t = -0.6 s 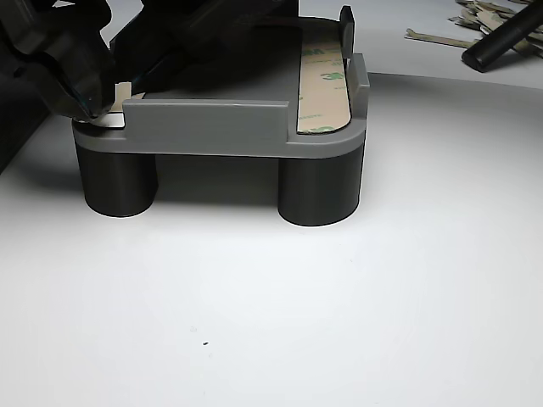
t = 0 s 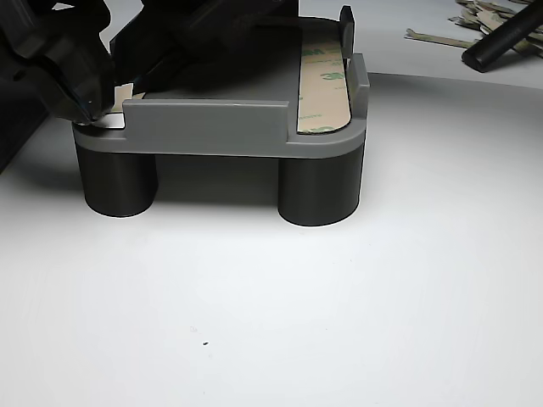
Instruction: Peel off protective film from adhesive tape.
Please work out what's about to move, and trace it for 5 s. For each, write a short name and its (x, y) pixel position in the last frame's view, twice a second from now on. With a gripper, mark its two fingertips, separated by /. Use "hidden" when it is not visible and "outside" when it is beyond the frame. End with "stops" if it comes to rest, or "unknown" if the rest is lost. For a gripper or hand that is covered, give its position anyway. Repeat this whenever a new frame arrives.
left gripper: (90, 122)/(97, 120) (89, 124)/(96, 122) (88, 127)/(94, 124) (88, 128)/(95, 126) (88, 130)/(95, 127) (77, 113)/(85, 111) (66, 96)/(74, 94) (55, 80)/(64, 77) outside outside outside

